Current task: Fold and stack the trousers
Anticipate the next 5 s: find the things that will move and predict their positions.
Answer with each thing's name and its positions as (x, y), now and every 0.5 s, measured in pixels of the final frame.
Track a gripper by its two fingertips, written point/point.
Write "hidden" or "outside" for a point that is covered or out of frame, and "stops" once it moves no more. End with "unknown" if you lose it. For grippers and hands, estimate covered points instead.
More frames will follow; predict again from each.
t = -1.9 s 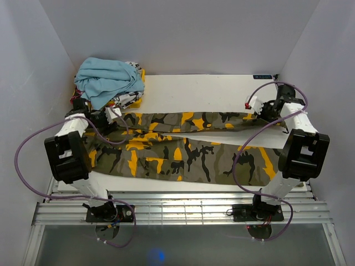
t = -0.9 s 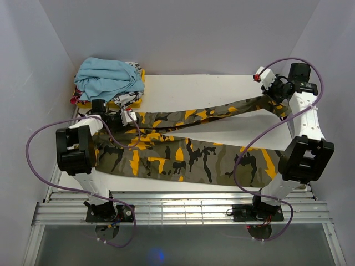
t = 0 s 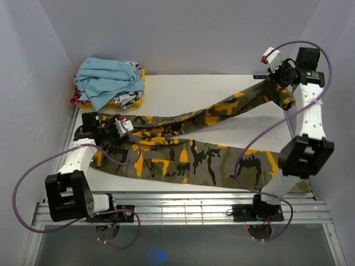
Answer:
camouflage trousers: (184, 146) (183, 146) (183, 146) (178, 148) stops
robot's left gripper: (125, 125)/(130, 137) (109, 132)/(117, 139) (92, 153)/(100, 156) (71, 161)/(81, 165) (75, 150)/(85, 155) (77, 146)/(88, 152) (78, 146)/(89, 152) (79, 146)/(90, 152) (80, 146)/(91, 151) (82, 146)/(93, 151) (83, 145)/(94, 151)
robot's right gripper: (275, 79)/(275, 79) (264, 102)/(272, 95) (265, 88)/(280, 78) (250, 110)/(260, 101) (257, 101)/(268, 94) (266, 102)/(275, 102) (259, 101)/(266, 101) (261, 97)/(267, 98) (259, 96)/(266, 97) (257, 99)/(263, 101) (258, 99)/(258, 99)

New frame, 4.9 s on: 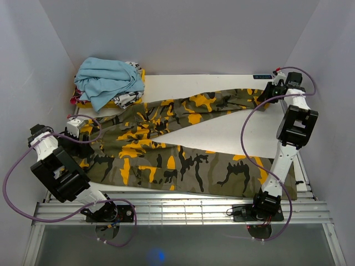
camouflage trousers: (175, 149) (179, 147) (181, 147) (181, 147) (180, 147) (180, 147) (180, 147) (180, 147) (180, 146) (180, 140) (176, 142)
robot's left gripper: (83, 145)/(94, 151) (83, 145)/(93, 150) (85, 147)/(94, 151) (85, 132)/(95, 136) (89, 141)/(99, 144) (83, 157)/(94, 158) (81, 167)/(93, 168) (82, 168)/(94, 168) (84, 166)/(95, 166) (84, 170)/(93, 171) (71, 175)/(81, 177)
robot's right gripper: (258, 100)/(258, 100) (286, 69)/(286, 69) (290, 77)/(290, 77) (263, 87)/(277, 86) (266, 130)/(277, 125) (264, 160)/(271, 157) (268, 136)/(277, 130) (278, 155)/(289, 146) (281, 168)/(281, 168) (279, 143)/(287, 132) (270, 144)/(279, 131)

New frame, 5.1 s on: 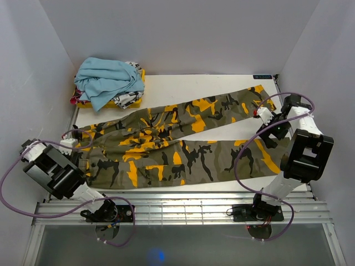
robot's left gripper: (67, 172)/(78, 175) (64, 133)/(73, 135) (77, 119)/(83, 126) (84, 127)/(86, 134) (85, 124)/(85, 124) (80, 114)/(80, 114) (81, 118)/(81, 118) (80, 115)/(80, 115) (81, 115)/(81, 115) stops
robot's right gripper: (268, 147)/(276, 135) (260, 162)/(267, 151) (260, 135)/(268, 123) (252, 116)/(260, 104) (248, 113)/(256, 104) (250, 115)/(257, 104) (255, 96)/(262, 86) (256, 109)/(258, 106) (259, 120)/(265, 113) (261, 112)/(266, 99) (261, 111)/(263, 107)

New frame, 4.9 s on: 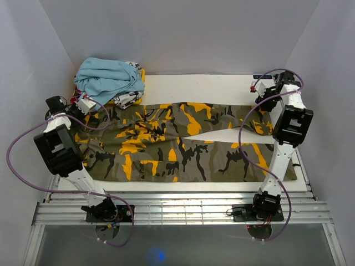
camouflage trousers: (173, 144) (173, 143) (171, 140) (168, 135) (167, 133) (169, 139) (174, 150) (175, 153) (172, 155) (175, 153) (176, 152)
robot's left gripper: (83, 117)/(83, 117) (82, 115)/(82, 115) (74, 103)/(74, 103) (66, 95)/(66, 95) (62, 96)/(62, 96) (55, 108)/(55, 108) (71, 152)/(71, 152) (58, 133)/(58, 133) (75, 167)/(75, 167) (82, 157)/(82, 157) (69, 131)/(69, 131)
robot's right gripper: (261, 110)/(264, 104) (263, 111)/(263, 111) (283, 88)/(283, 88) (287, 74)/(287, 74) (281, 62)/(281, 62) (296, 83)/(296, 83) (277, 148)/(277, 148) (290, 139)/(290, 139) (279, 174)/(279, 174) (296, 165)/(296, 165) (302, 144)/(302, 144)

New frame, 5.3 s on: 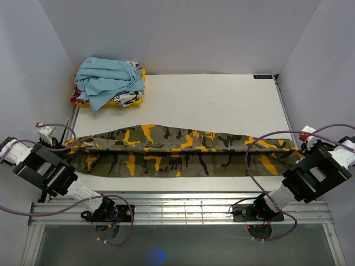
camouflage trousers: (175, 153) (176, 154) (177, 155) (177, 155) (176, 155) (179, 154) (189, 152) (188, 153) (187, 154) (184, 151) (178, 146)
robot's left gripper: (69, 149)/(69, 149) (81, 169)/(81, 169) (84, 165)/(84, 165) (79, 160)/(80, 161) (69, 141)/(77, 149) (83, 152)/(88, 156) (84, 161)/(86, 162) (81, 160)/(82, 160) (119, 135)/(122, 142) (113, 153)/(115, 156) (130, 135)/(132, 141)
robot's right gripper: (300, 151)/(300, 151) (296, 169)/(296, 169) (298, 162)/(307, 148) (302, 160)/(309, 144) (294, 169)/(297, 158) (299, 145)/(299, 145) (296, 130)/(296, 130) (303, 165)/(303, 165) (296, 165)/(296, 165) (292, 161)/(292, 161) (291, 157)/(291, 157)

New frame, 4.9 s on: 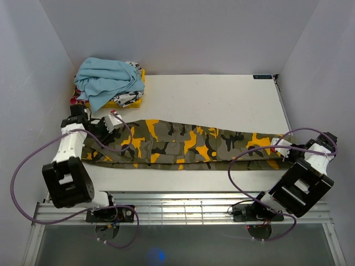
camouflage trousers: (178, 146) (178, 146) (178, 146) (178, 146) (178, 146) (185, 144) (195, 142) (187, 144) (187, 145) (190, 145) (194, 146)
robot's left gripper: (112, 134)/(115, 141) (141, 156)/(142, 162) (147, 157)/(147, 163) (147, 159)/(147, 164) (147, 161)/(147, 161) (141, 144)/(141, 144) (134, 169)/(134, 169) (135, 152)/(137, 158) (140, 152)/(142, 160) (139, 151)/(141, 159) (135, 145)/(135, 145)
robot's right gripper: (291, 158)/(291, 158) (291, 157)/(291, 157) (291, 157)/(291, 157) (293, 154)/(293, 154) (292, 153)/(292, 153) (297, 116)/(297, 116) (303, 152)/(303, 152) (309, 151)/(309, 151) (312, 144)/(312, 144) (311, 144)/(311, 144) (317, 132)/(317, 132)

